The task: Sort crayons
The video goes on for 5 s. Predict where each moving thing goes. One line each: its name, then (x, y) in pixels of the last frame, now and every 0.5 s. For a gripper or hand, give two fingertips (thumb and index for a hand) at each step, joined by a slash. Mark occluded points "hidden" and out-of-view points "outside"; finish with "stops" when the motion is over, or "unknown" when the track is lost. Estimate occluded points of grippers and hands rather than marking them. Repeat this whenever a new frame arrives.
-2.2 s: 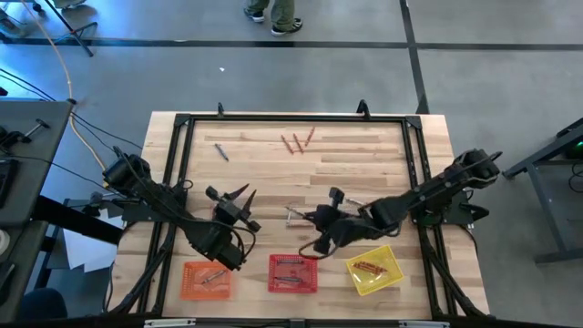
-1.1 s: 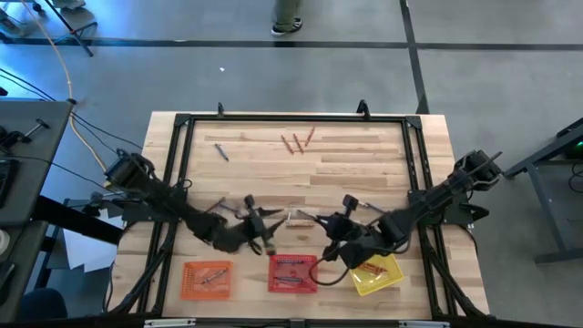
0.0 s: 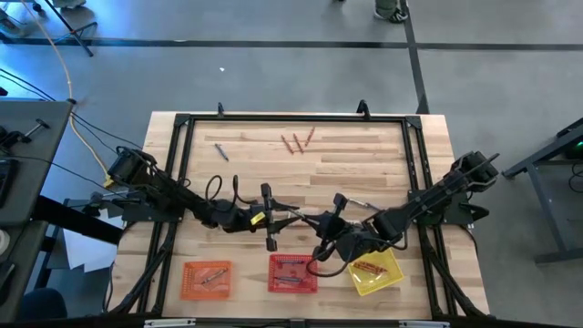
pale pink crayon: (298, 214) (297, 214) (296, 213) (273, 234) (246, 258) (223, 273) (212, 279) (212, 283) (219, 284) stops
robot's left gripper: (300, 209)/(301, 217) (300, 213)/(300, 214) (298, 210)/(298, 210) (259, 233)/(259, 233) (239, 251)/(239, 251) (221, 279)/(221, 279) (204, 272)/(204, 272) (208, 272)/(210, 274) (226, 273)/(228, 275) (260, 223)/(261, 228) (272, 178)/(273, 182)
robot's right gripper: (303, 217)/(303, 217) (304, 217)/(304, 217) (314, 223)/(317, 213) (331, 219)/(334, 211) (332, 216)/(335, 208) (332, 199)/(336, 192) (329, 196)/(333, 189) (330, 196)/(334, 189) (330, 196)/(334, 188) (331, 194)/(335, 187) (336, 185)/(340, 179)

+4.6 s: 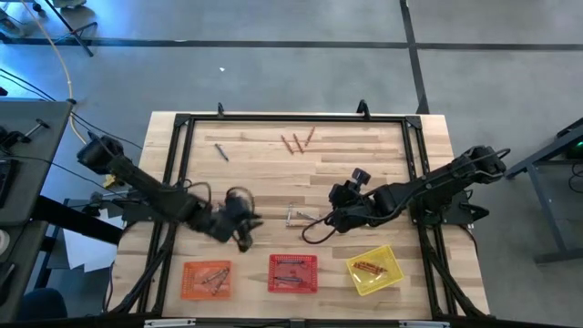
hand on the left: outside outside outside outside outside outside outside (256, 322)/(260, 309) (258, 320)/(264, 303) (259, 316)/(265, 299) (262, 314)/(270, 297)
robot's left gripper: (263, 216)/(264, 220) (271, 173)/(272, 178) (272, 151)/(273, 155) (282, 145)/(281, 149) (284, 140)/(283, 144) (286, 140)/(285, 145) (286, 135)/(286, 139) (285, 137)/(283, 143) stops
robot's right gripper: (332, 194)/(336, 187) (336, 183)/(341, 176) (344, 172)/(348, 165) (345, 173)/(349, 167) (357, 174)/(361, 167) stops

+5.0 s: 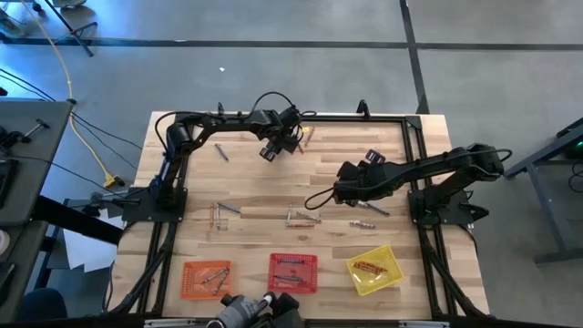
orange crayon: (287, 144) (287, 144) (287, 144) (287, 144) (288, 144) (291, 145) (294, 152) (295, 160) (297, 167) (298, 173) (301, 177)
robot's left gripper: (286, 139)/(281, 147) (285, 139)/(279, 147) (285, 141)/(279, 148) (286, 139)/(280, 146) (283, 143)/(281, 146) (286, 148)/(286, 148) (286, 155)/(286, 155) (295, 160)/(295, 160) (298, 166)/(298, 166) (300, 176)/(300, 176) (301, 178)/(301, 178)
robot's right gripper: (353, 175)/(357, 169) (353, 175)/(357, 169) (352, 175)/(356, 169) (350, 175)/(355, 169) (351, 175)/(355, 169) (351, 175)/(355, 168) (352, 176)/(357, 170) (316, 173)/(321, 167) (306, 180)/(309, 173) stops

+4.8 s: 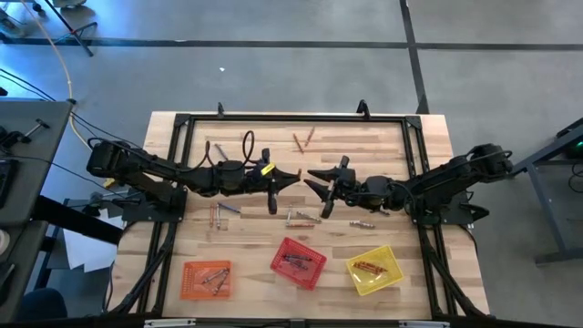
orange crayon: (299, 177) (304, 178) (309, 179) (311, 171) (321, 171) (336, 179) hidden hidden hidden (381, 270) (381, 270)
robot's left gripper: (300, 177)/(300, 177) (305, 179)/(305, 179) (311, 181)/(311, 181) (311, 181)/(311, 181) (310, 175)/(312, 184) (309, 176)/(311, 185) (309, 176)/(311, 185) (310, 181)/(311, 191) (307, 199)/(308, 209) (305, 206)/(305, 215) (289, 191)/(292, 200)
robot's right gripper: (304, 180)/(307, 172) (304, 178)/(307, 170) (304, 176)/(307, 168) (305, 171)/(305, 171) (315, 161)/(315, 161) (344, 200)/(344, 200) (358, 253)/(358, 253) (370, 266)/(370, 266) (368, 267)/(374, 264) (348, 240)/(353, 236) (337, 179)/(341, 174)

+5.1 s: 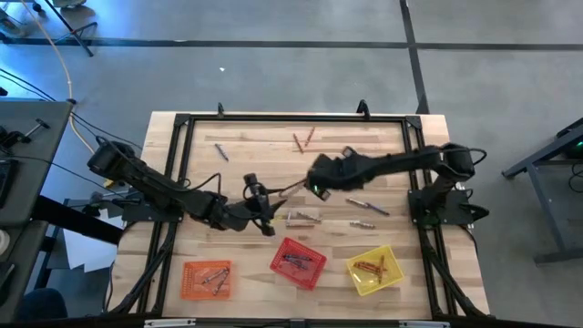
hand on the right: outside outside outside outside (351, 323)/(350, 308) (337, 314)/(334, 297) (329, 309)/(325, 292) (325, 307)/(321, 290) (325, 309)/(321, 293) (329, 317)/(327, 304) (335, 326)/(333, 318)
robot's left gripper: (283, 189)/(286, 198) (268, 174)/(273, 183) (265, 160)/(270, 168) (253, 145)/(259, 152) (247, 148)/(253, 155) stops
robot's right gripper: (328, 171)/(332, 166) (307, 142)/(310, 138) (311, 131)/(316, 129) (311, 132)/(315, 130) (317, 130)/(318, 124) (314, 133)/(312, 128) (315, 138)/(312, 133) (314, 137)/(311, 133) (313, 139)/(310, 135) (316, 142)/(316, 142) (312, 141)/(312, 141)

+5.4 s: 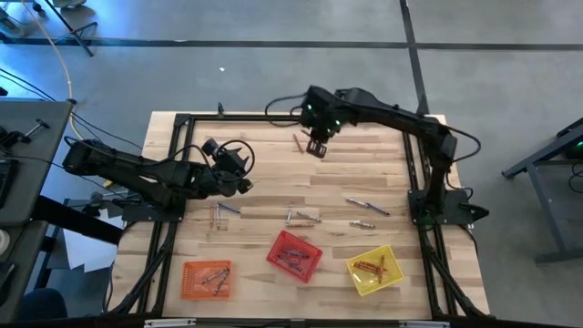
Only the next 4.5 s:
orange crayon: (308, 135) (313, 162) hidden (363, 259) (363, 266) (363, 272) stops
robot's left gripper: (242, 149)/(248, 155) (242, 149)/(248, 156) (243, 148)/(249, 155) (244, 148)/(250, 155) (244, 148)/(250, 155) (248, 155)/(254, 163) (258, 168)/(263, 175) (262, 170)/(267, 178) (263, 172)/(267, 180) (264, 177)/(268, 185)
robot's right gripper: (313, 139)/(313, 139) (335, 177)/(335, 177) (347, 236)/(347, 236) (368, 263)/(368, 263) (369, 269)/(372, 267) (373, 274)/(378, 270) (374, 239)/(379, 235) (369, 221)/(372, 216) (361, 216)/(364, 211) (365, 225)/(367, 220)

